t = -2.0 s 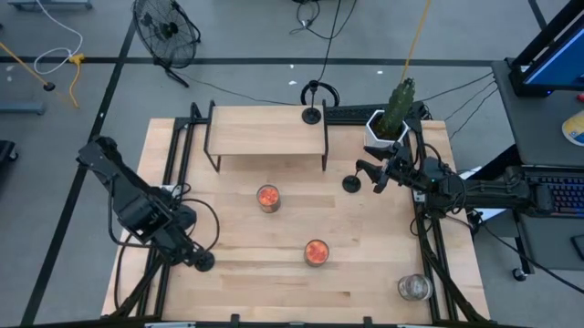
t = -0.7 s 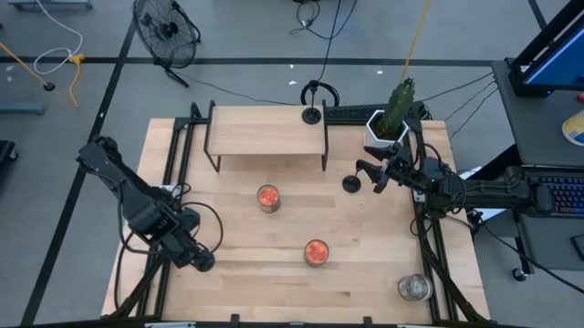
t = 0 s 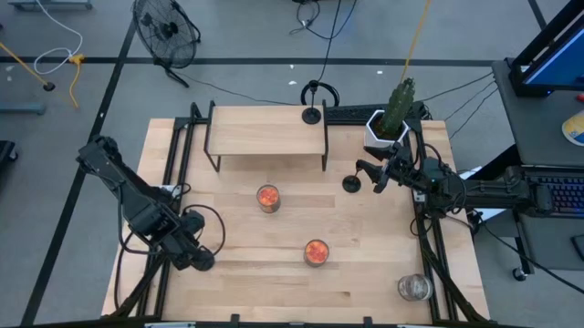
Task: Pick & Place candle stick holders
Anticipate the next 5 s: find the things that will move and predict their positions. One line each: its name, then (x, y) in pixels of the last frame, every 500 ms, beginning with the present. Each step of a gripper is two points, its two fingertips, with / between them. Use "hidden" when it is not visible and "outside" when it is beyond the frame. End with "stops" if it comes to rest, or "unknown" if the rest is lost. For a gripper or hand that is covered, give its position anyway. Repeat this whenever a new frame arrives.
black candlestick holder: (199, 258) (199, 258) (205, 248) (235, 213) (254, 181) (276, 150) (280, 120) (280, 108) stops
robot's left gripper: (189, 249)/(190, 249) (190, 248)/(190, 248) (197, 242)/(198, 242) (218, 206)/(218, 206) (235, 170)/(235, 170) (260, 143)/(260, 143) (267, 114)/(267, 114) (266, 102)/(266, 102) stops

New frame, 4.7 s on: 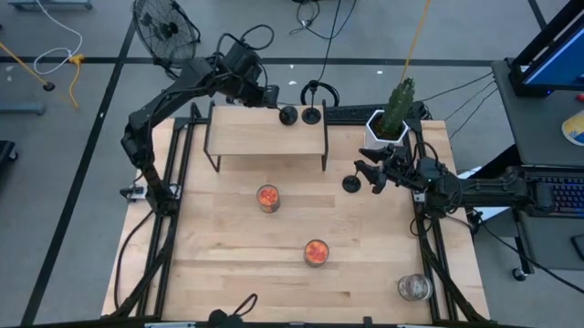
robot's left gripper: (268, 103)/(268, 103) (268, 103)/(268, 103) (265, 104)/(267, 104) (267, 101)/(269, 101) (267, 97)/(272, 97) (267, 93)/(273, 93) (270, 89)/(276, 89) (249, 107)/(254, 110) (226, 111)/(232, 115) (228, 135)/(232, 140) (222, 154)/(224, 158)
robot's right gripper: (354, 160)/(358, 150) (354, 160)/(358, 150) (354, 160)/(358, 150) (355, 160)/(359, 149) (355, 160)/(359, 149) (355, 160)/(359, 149) (355, 160)/(359, 149) (357, 160)/(361, 148) (357, 173)/(358, 158) stops

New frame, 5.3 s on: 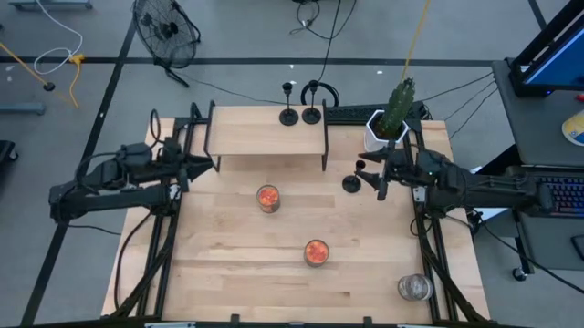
black candlestick holder: (354, 177) (354, 177) (354, 177) (354, 177) (354, 177) (354, 177) (354, 177) (354, 178) (356, 165) (354, 170) (338, 184)
robot's left gripper: (213, 159)/(215, 164) (214, 167)/(216, 172) (214, 169)/(216, 173) (220, 172)/(220, 178) (224, 180)/(223, 186) stops
robot's right gripper: (354, 170)/(358, 156) (358, 164)/(365, 150) (357, 165)/(366, 154) (359, 164)/(370, 155) (358, 165)/(369, 157) (359, 164)/(368, 158) (358, 165)/(365, 160) (361, 164)/(362, 163) (361, 162)/(361, 162) (367, 167)/(367, 167) (360, 176)/(360, 176)

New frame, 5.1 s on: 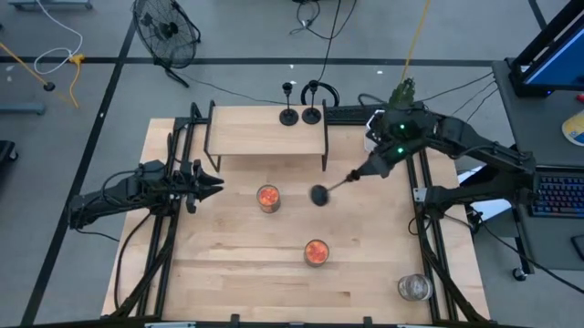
black candlestick holder: (334, 187) (308, 164) (305, 145) (310, 132) stops
robot's right gripper: (353, 174)/(353, 174) (332, 158)/(332, 158) (331, 132)/(331, 132) (325, 121)/(325, 121) (325, 120)/(325, 120) (326, 119)/(326, 119) (325, 119)/(326, 119) (323, 116)/(324, 116) (322, 116)/(322, 115) (325, 132)/(326, 132) (315, 138)/(315, 138)

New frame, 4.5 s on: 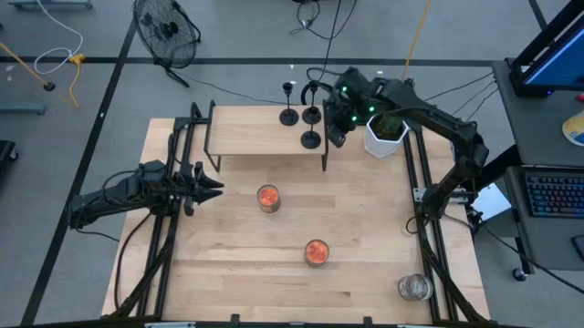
robot's right gripper: (325, 132)/(326, 132) (315, 138)/(315, 138) (318, 132)/(318, 132) (315, 133)/(315, 133) (314, 136)/(314, 136) (313, 134)/(313, 134) (312, 133)/(312, 133) (309, 136)/(309, 136) (309, 134)/(309, 134) (327, 134)/(327, 134) (346, 161)/(346, 161)

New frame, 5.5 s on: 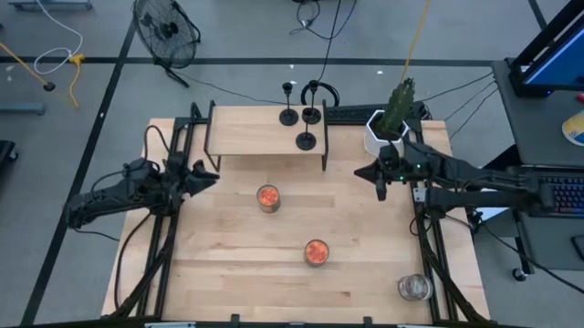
robot's left gripper: (220, 177)/(217, 182) (239, 187)/(237, 191) (248, 190)/(250, 194) (264, 190)/(267, 194) (255, 193)/(259, 194) (255, 184)/(259, 184) (253, 190)/(264, 192) (251, 189)/(263, 192) (252, 189)/(264, 192) (260, 195)/(268, 197) (264, 192)/(264, 192)
robot's right gripper: (354, 172)/(354, 172) (359, 174)/(359, 174) (364, 176)/(364, 176) stops

